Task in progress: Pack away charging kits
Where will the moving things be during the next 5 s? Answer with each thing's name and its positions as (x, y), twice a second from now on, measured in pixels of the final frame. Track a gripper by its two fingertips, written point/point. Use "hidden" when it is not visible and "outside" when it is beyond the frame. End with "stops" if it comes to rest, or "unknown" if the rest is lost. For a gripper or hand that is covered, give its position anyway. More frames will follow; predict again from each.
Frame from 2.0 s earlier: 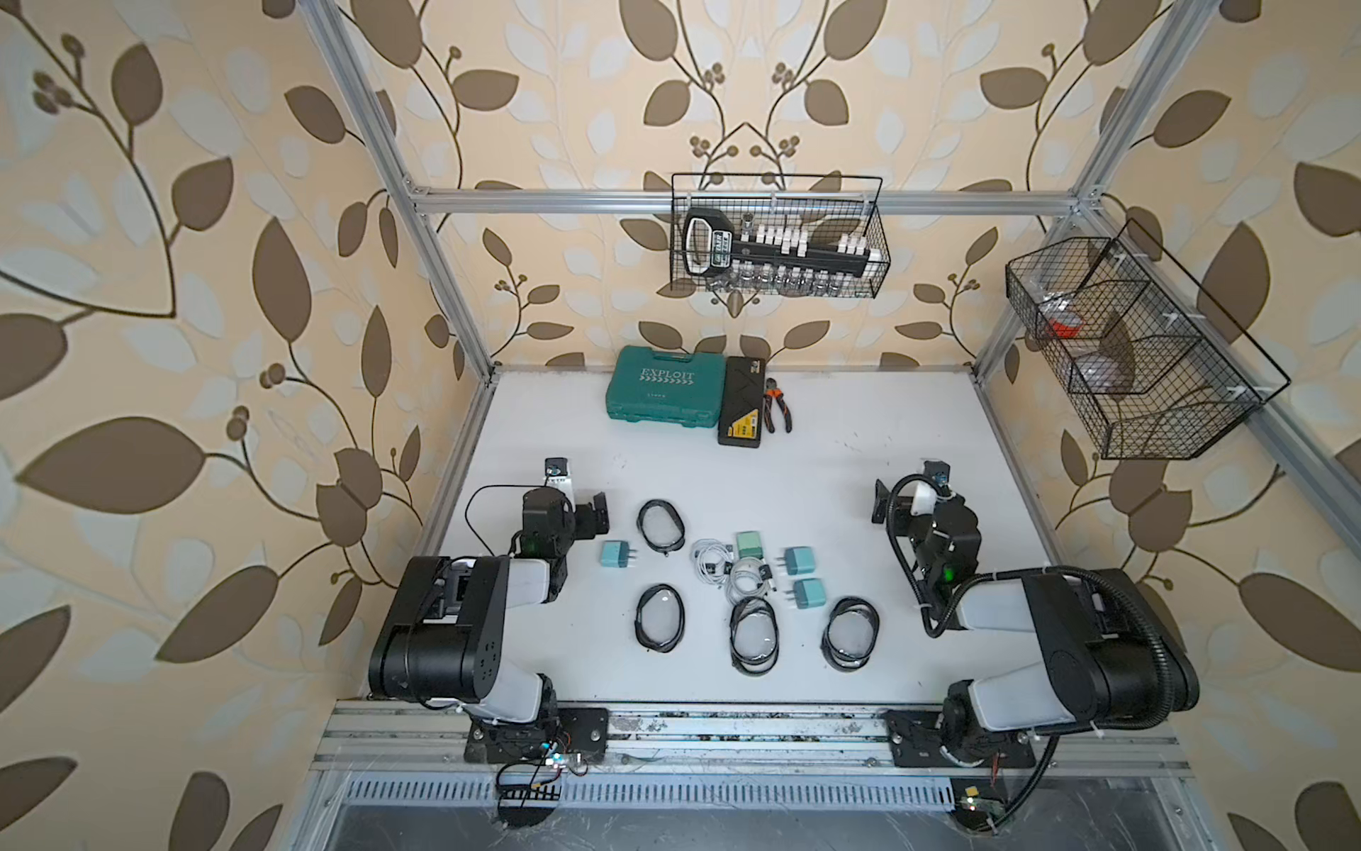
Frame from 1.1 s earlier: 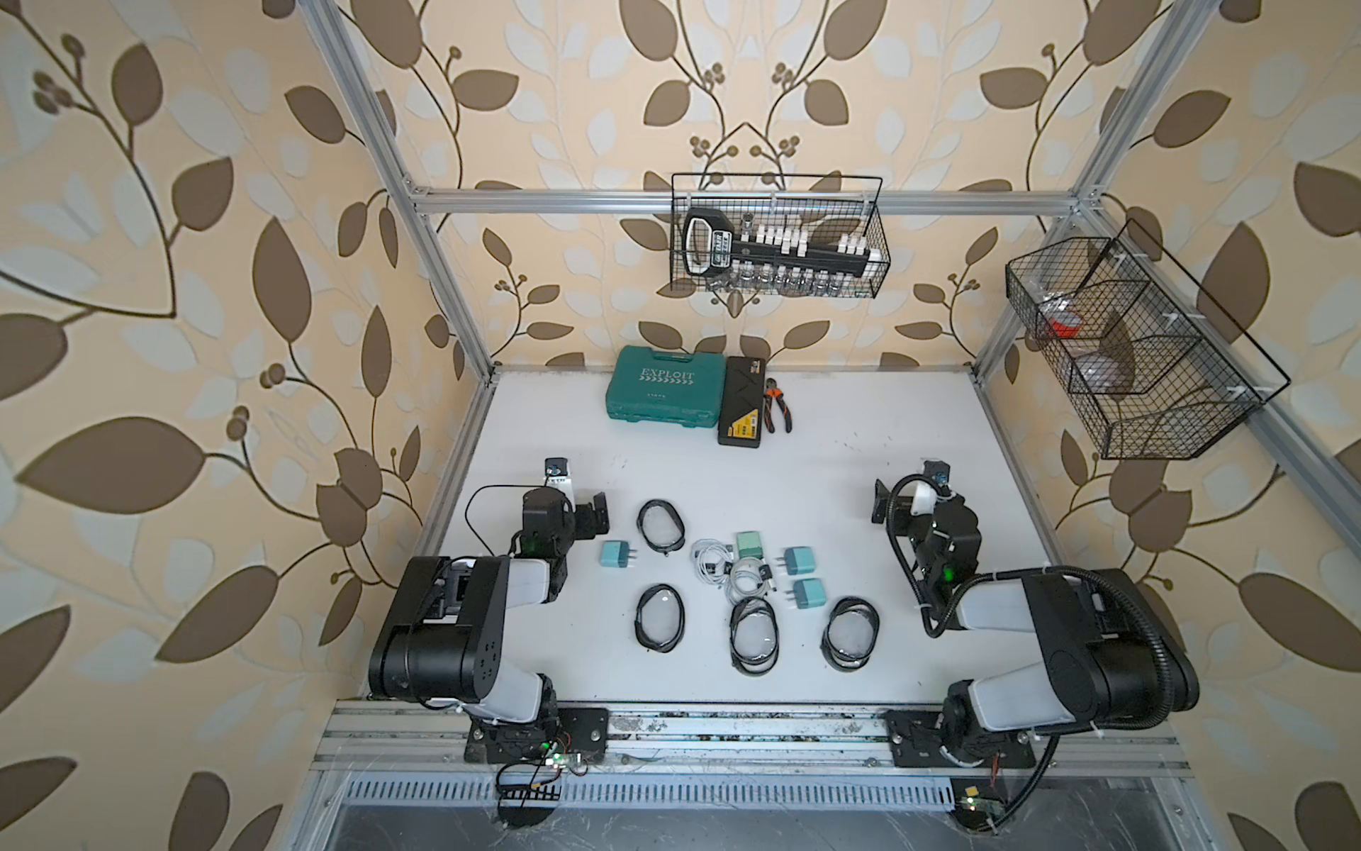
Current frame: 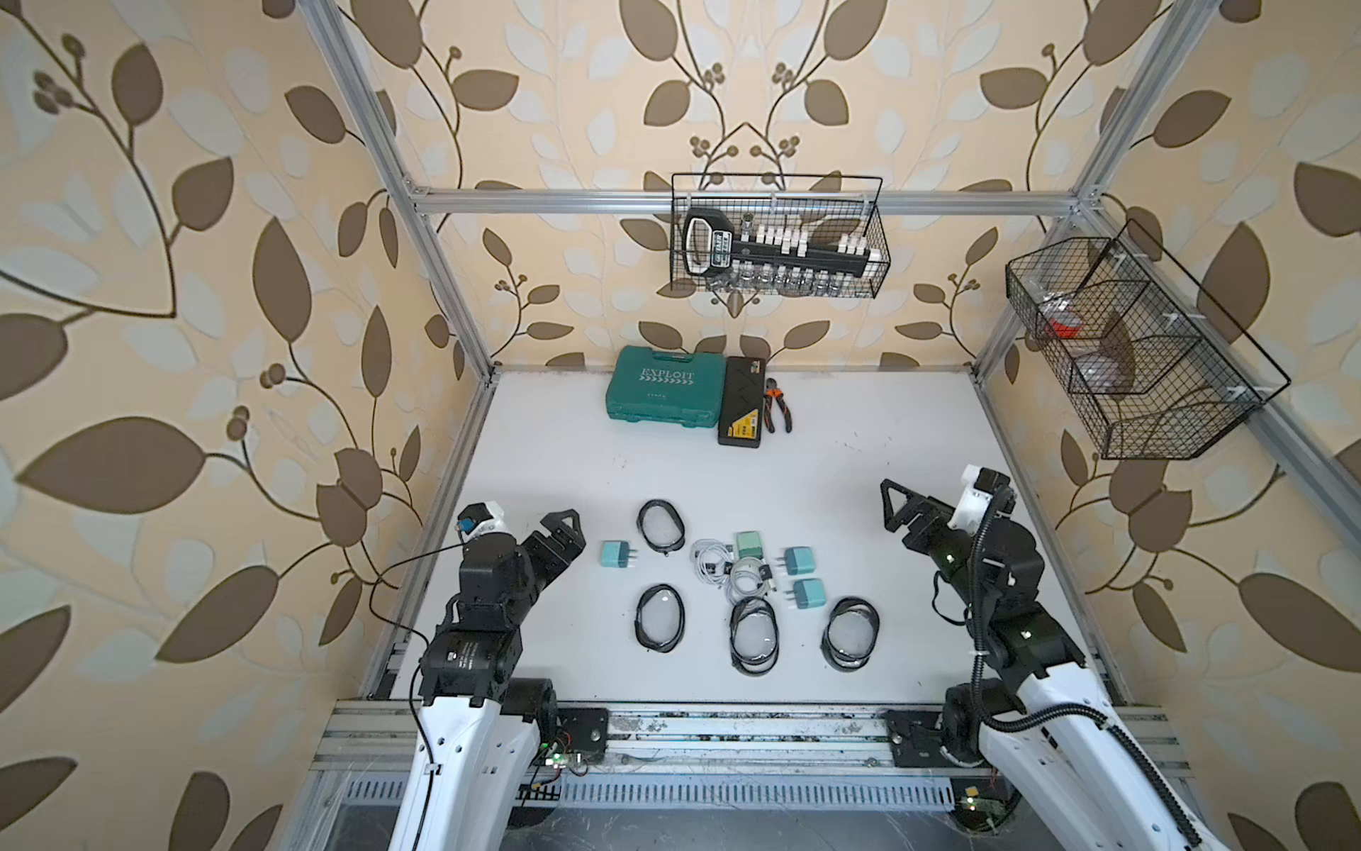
clear pouch with black rim: (661, 525) (661, 525) (661, 525) (660, 527) (649, 534) (646, 536) (645, 537) (644, 538) (638, 540) (632, 541) (625, 544)
robot's left gripper: (537, 550)/(575, 514) (635, 538)/(671, 522) (650, 525)/(681, 518) (651, 521)/(678, 516) (662, 519)/(663, 519) (658, 518)/(659, 518) (647, 515)/(671, 513) (643, 520)/(665, 521) (642, 524)/(657, 525) (646, 530)/(647, 530) (636, 519)/(638, 519)
robot's right gripper: (884, 484)/(922, 500) (824, 526)/(852, 534) (821, 528)/(849, 535) (821, 530)/(850, 537) (821, 530)/(849, 537) (813, 534)/(841, 540) (783, 549)/(812, 550) (778, 548)/(807, 549) (779, 546)/(807, 547) (775, 550)/(803, 551) (739, 560)/(766, 558)

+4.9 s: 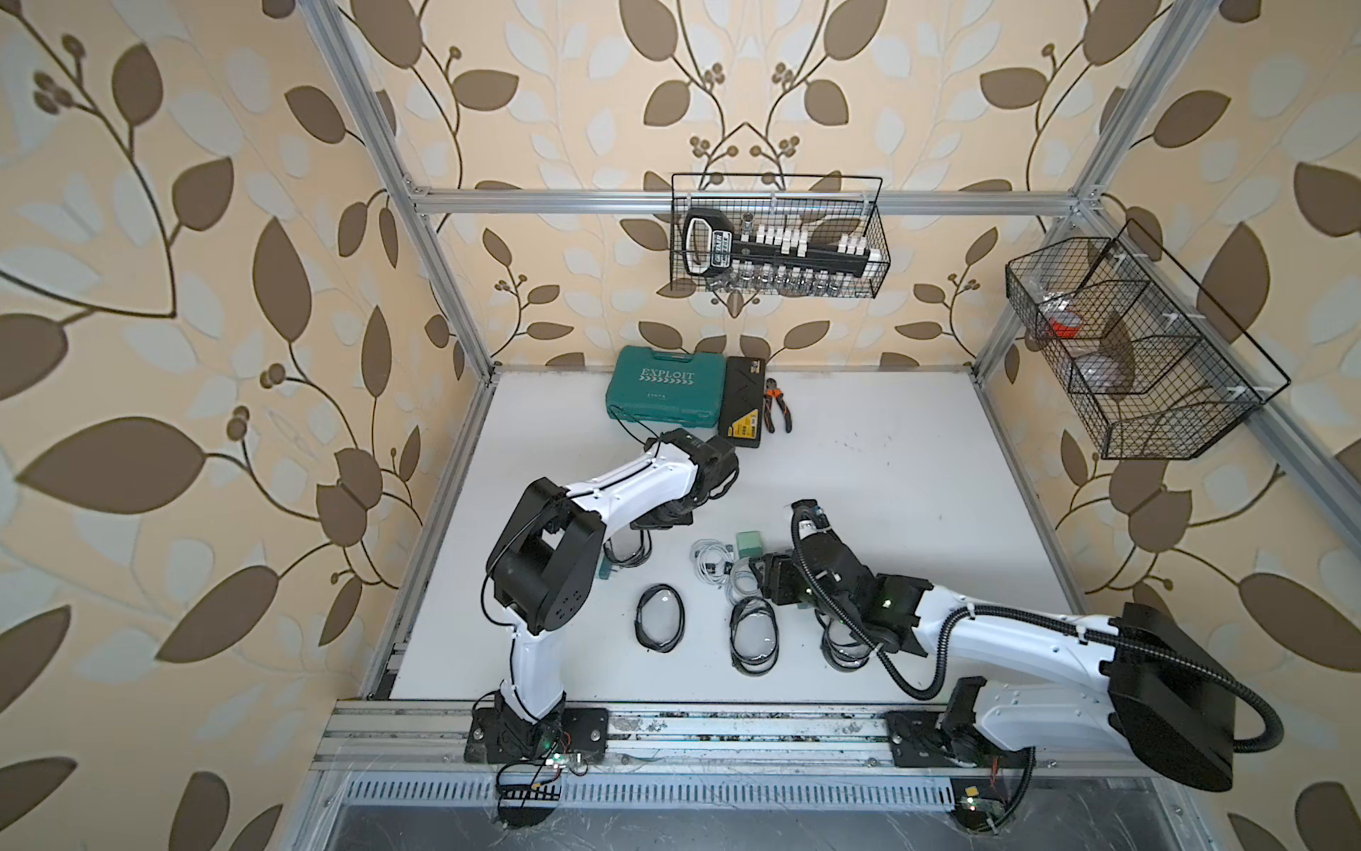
clear pouch with black rim: (627, 543) (617, 551) (610, 555) (612, 555) (614, 555) (615, 556) (616, 557) (631, 544) (684, 502) (713, 490) (720, 497)
coiled white cable: (717, 564) (717, 564) hidden hidden hidden hidden hidden hidden (749, 500) hidden hidden
robot's left gripper: (640, 520)/(641, 520) (627, 527)/(629, 527) (619, 530)/(621, 530) (619, 531)/(621, 531) (622, 530)/(623, 530) (623, 532)/(624, 531) (624, 533)/(625, 533) (631, 529)/(633, 529) (694, 472)/(696, 472) (728, 475)/(730, 475) (738, 482)/(740, 482)
robot's right gripper: (751, 562)/(779, 560) (711, 563)/(732, 559) (719, 567)/(739, 564) (700, 551)/(713, 548) (705, 563)/(729, 558) (701, 572)/(725, 567) (713, 561)/(720, 559) (714, 558)/(714, 558) (768, 493)/(768, 493) (758, 496)/(759, 496) (748, 500)/(748, 500)

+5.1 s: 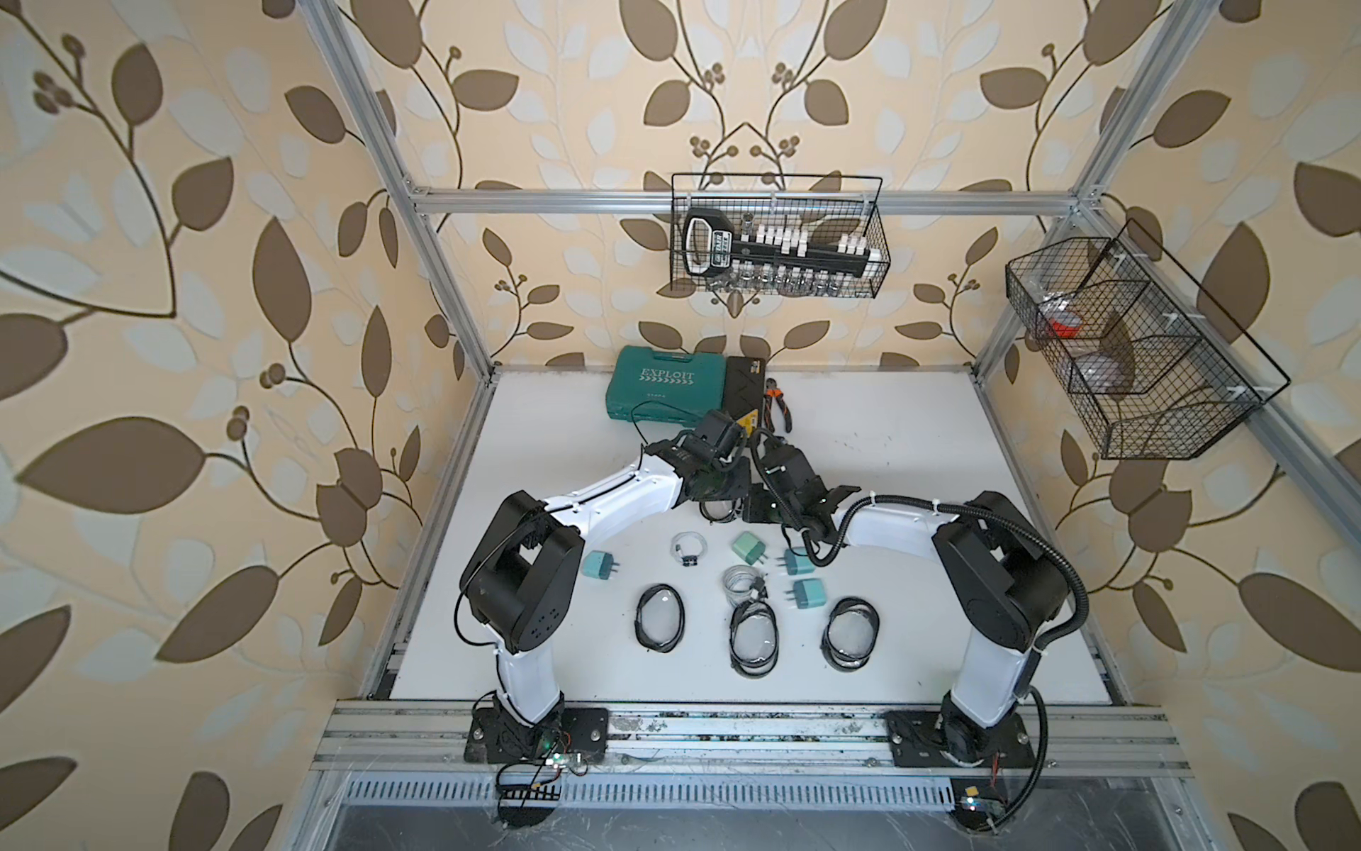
robot's right gripper: (746, 500)/(747, 500) (756, 498)/(756, 498) (765, 498)/(766, 498) (756, 492)/(756, 492) (753, 500)/(762, 499) (748, 499)/(761, 497) (763, 486)/(781, 487) (746, 500)/(761, 501) (737, 495)/(738, 495) (736, 500)/(738, 500) (736, 503)/(748, 504)

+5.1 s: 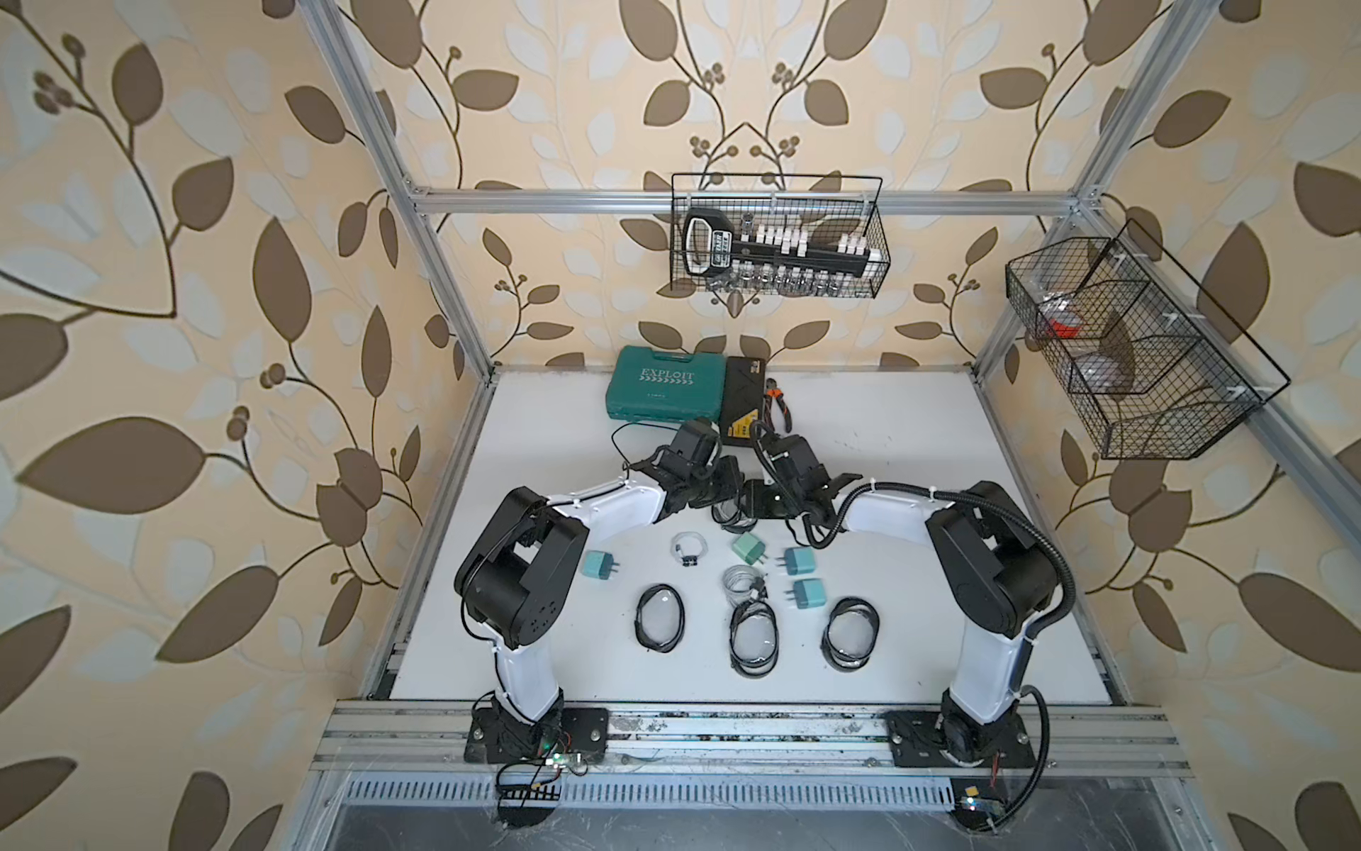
light green charger: (749, 547) (749, 547) (749, 547) hidden hidden hidden (742, 513) (738, 516) (735, 517) (730, 517) (723, 514)
robot's right gripper: (736, 500)/(752, 501) (759, 484)/(788, 486) (743, 550)/(774, 542) (738, 557)/(758, 550) (751, 515)/(768, 514) (746, 507)/(762, 507) (741, 510)/(756, 511) (737, 510)/(755, 511) (744, 503)/(769, 505) (749, 520)/(764, 522) (741, 517)/(755, 518)

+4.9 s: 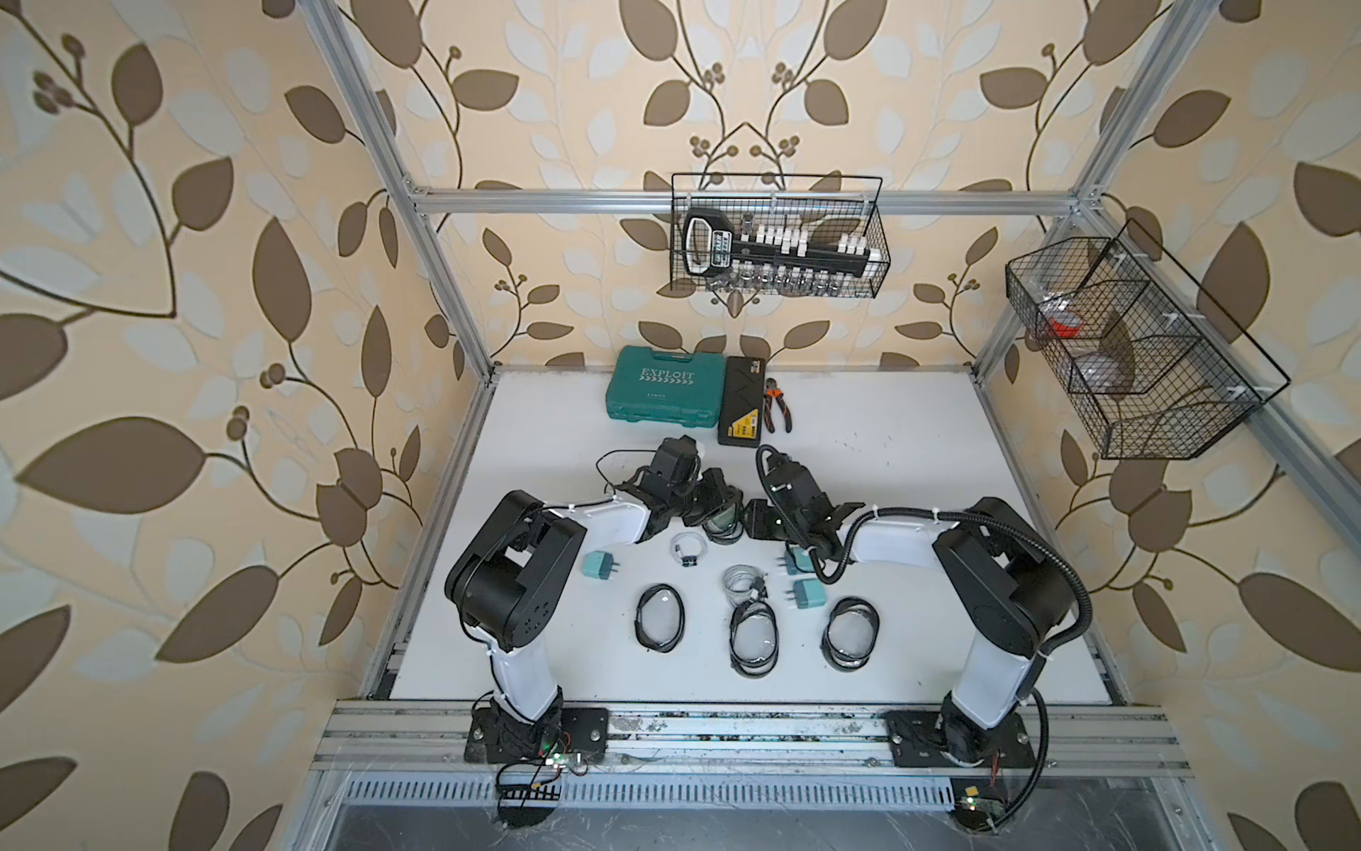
clear pouch with black rim: (723, 515) (723, 515) (723, 513) (723, 515) (725, 515) (726, 515) (728, 514) (731, 513) (728, 506) (714, 480) (701, 455)
light green charger: (723, 515) (723, 513) (721, 513) (723, 517) (725, 521) (726, 519) (728, 517) (731, 516) (728, 508) (713, 484) (699, 459)
coiled white cable: (723, 517) (723, 517) (723, 515) (723, 517) (725, 517) (726, 517) (728, 516) (731, 515) (728, 508) (715, 483) (703, 457)
robot's left gripper: (737, 496)/(738, 496) (708, 489)/(730, 479) (659, 510)/(703, 494) (678, 510)/(721, 494) (693, 519)/(730, 502) (713, 510)/(737, 497) (716, 507)/(739, 493) (720, 507)/(739, 496) (726, 507)/(738, 500) (727, 507)/(738, 500) (707, 464)/(717, 456)
robot's right gripper: (740, 516)/(755, 518) (755, 495)/(774, 498) (733, 509)/(747, 510) (740, 512)/(741, 512) (744, 514)/(745, 514) (745, 514)/(746, 514) (746, 514)/(747, 514) (746, 514)/(746, 514) (747, 516)/(747, 516) (743, 510)/(754, 511) (749, 508)/(767, 502)

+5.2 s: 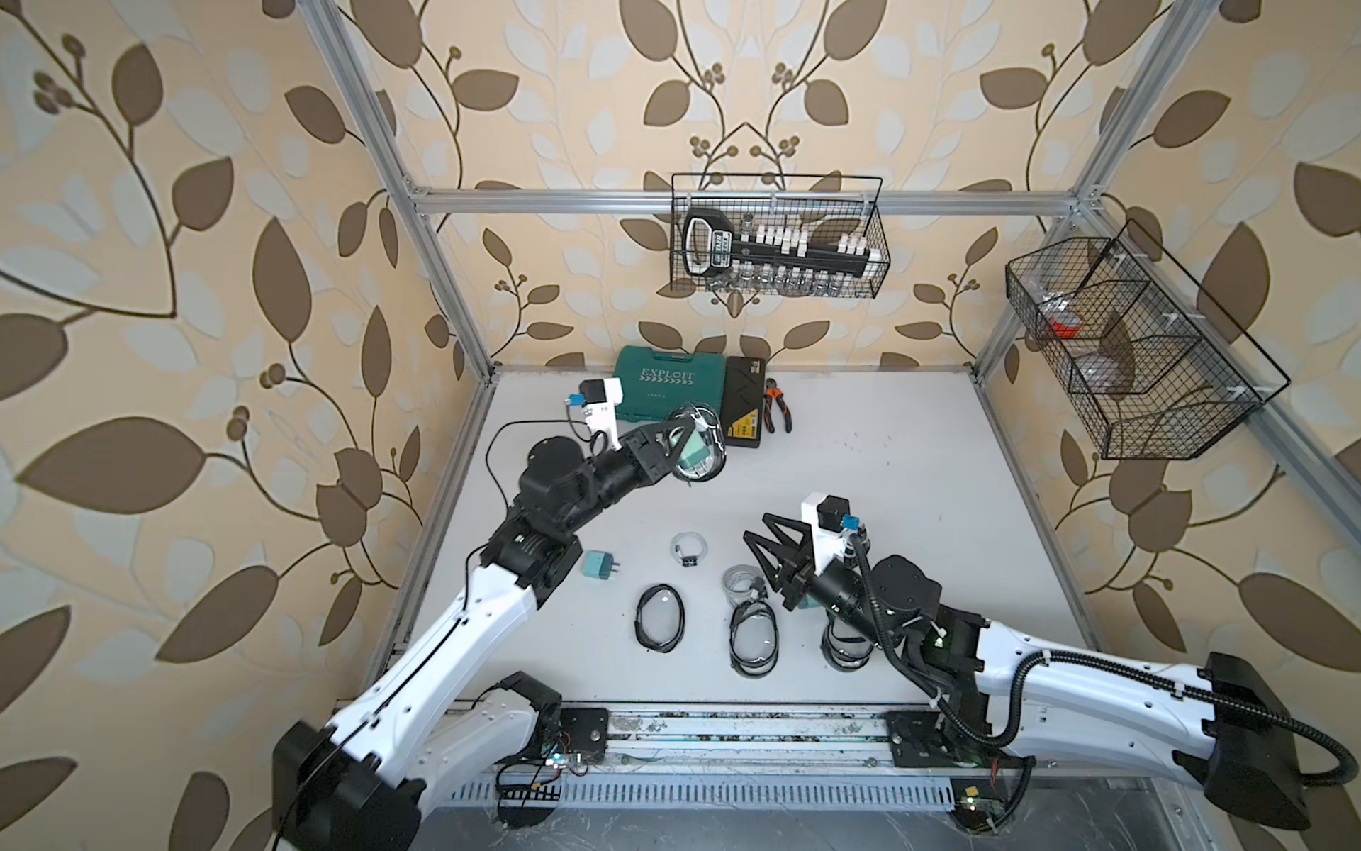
clear pouch with black rim: (695, 445) (678, 450) (660, 455) (647, 459) (648, 455) (647, 454) (643, 459) stops
light green charger: (693, 449) (676, 455) (658, 461) (645, 465) (647, 460) (647, 459) (645, 466) (651, 475) (654, 478) (646, 477) (640, 477)
coiled white cable: (698, 447) (681, 452) (664, 457) (651, 461) (652, 457) (651, 456) (648, 460) stops
robot's left gripper: (684, 427)/(693, 423) (638, 441)/(643, 446) (642, 434)/(648, 437) (633, 435)/(640, 437) (635, 433)/(642, 434) (632, 432)/(639, 433) (628, 440)/(636, 441) (634, 449)/(640, 450) (651, 449)/(656, 452) stops
robot's right gripper: (745, 534)/(761, 520) (692, 573)/(705, 545) (631, 530)/(646, 512) (641, 515)/(655, 502) (640, 512)/(651, 502) (638, 500)/(644, 494) (655, 492)/(656, 491) (680, 486)/(680, 486) (676, 502)/(677, 501) (659, 511)/(659, 511) (666, 501)/(666, 500)

